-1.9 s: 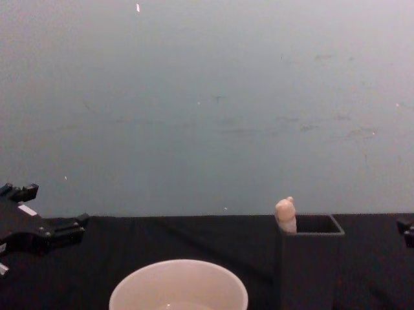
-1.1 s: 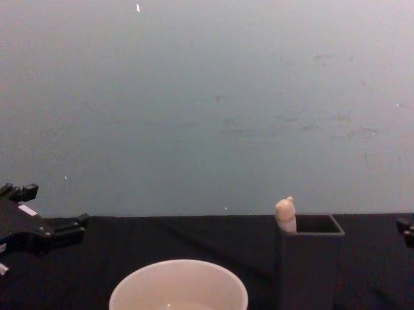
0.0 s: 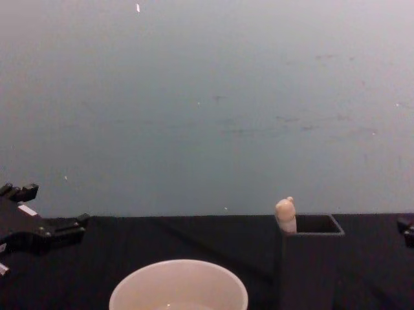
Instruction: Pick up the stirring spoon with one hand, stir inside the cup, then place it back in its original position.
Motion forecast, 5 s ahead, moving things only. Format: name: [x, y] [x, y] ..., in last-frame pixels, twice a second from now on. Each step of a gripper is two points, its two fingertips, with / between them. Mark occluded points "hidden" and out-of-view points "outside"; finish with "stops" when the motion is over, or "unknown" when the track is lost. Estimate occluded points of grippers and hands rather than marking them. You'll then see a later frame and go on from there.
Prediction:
robot's right gripper: [405, 224]/outside [397, 206]/outside [368, 197]/[408, 174] [328, 229]/[362, 201] [285, 233]/[320, 203] [269, 231]/[307, 199] [268, 236]/[305, 205] [263, 235]/[301, 204] [263, 235]/[301, 204] [263, 235]/[301, 204] [260, 232]/[297, 201]

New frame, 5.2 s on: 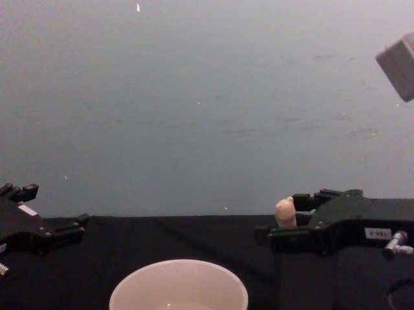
spoon with beige handle: [294, 254] [294, 254] [294, 253] [294, 250] [298, 230] [302, 203] [304, 150] [288, 119] [254, 159] [218, 204] [187, 244]
robot's right gripper: [259, 234]/[296, 202] [260, 232]/[295, 203] [268, 224]/[287, 209] [276, 219]/[284, 212] [281, 212]/[289, 206] [292, 161]/[301, 157] [299, 100]/[308, 97] [286, 68]/[296, 66] [225, 97]/[235, 94] [187, 159]/[197, 154] [178, 200]/[188, 194]

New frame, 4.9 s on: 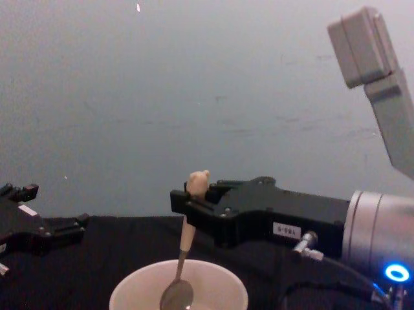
spoon with beige handle: [186, 243] [189, 254] [195, 261] [208, 262] [200, 265] [188, 268] [181, 271] [195, 267] [209, 264] [195, 276] [179, 280]
robot's right gripper: [178, 198]/[188, 192] [178, 215]/[188, 208] [183, 219]/[193, 212] [199, 217]/[208, 210] [204, 222]/[213, 214] [181, 234]/[191, 225] [166, 224]/[176, 216] [186, 215]/[195, 207] [203, 215]/[212, 207] [190, 233]/[200, 224] [165, 238]/[175, 230]

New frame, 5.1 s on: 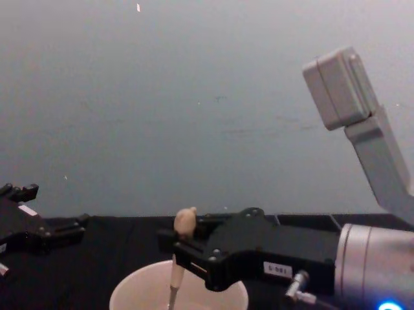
spoon with beige handle: [176, 280] [192, 262] [206, 263] [202, 277] [193, 270] [184, 262] [199, 229] [214, 196] [232, 170] [264, 173] [296, 176]
robot's right gripper: [165, 237]/[175, 228] [181, 221]/[191, 213] [199, 215]/[209, 208] [191, 237]/[200, 227] [166, 234]/[176, 225] [173, 222]/[183, 214] [189, 219]/[199, 211] [194, 171]/[204, 165] [231, 110]/[241, 106] [296, 68]/[306, 65] [326, 97]/[335, 93]

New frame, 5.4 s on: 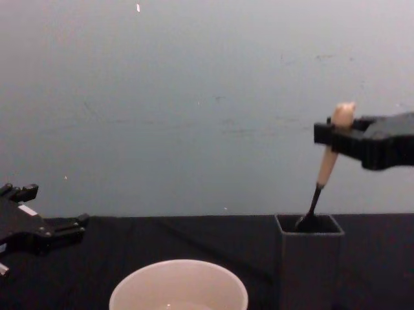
spoon with beige handle: [322, 178] [315, 222] [311, 245] [307, 250] [303, 253] [296, 253] stops
robot's right gripper: [319, 134]/[329, 129] [306, 187]/[315, 182] [301, 208]/[310, 203] [300, 207]/[311, 201] [288, 212]/[319, 195] [282, 210]/[324, 187] [306, 129]/[351, 116] [355, 177]/[407, 165] [359, 227]/[410, 213] stops

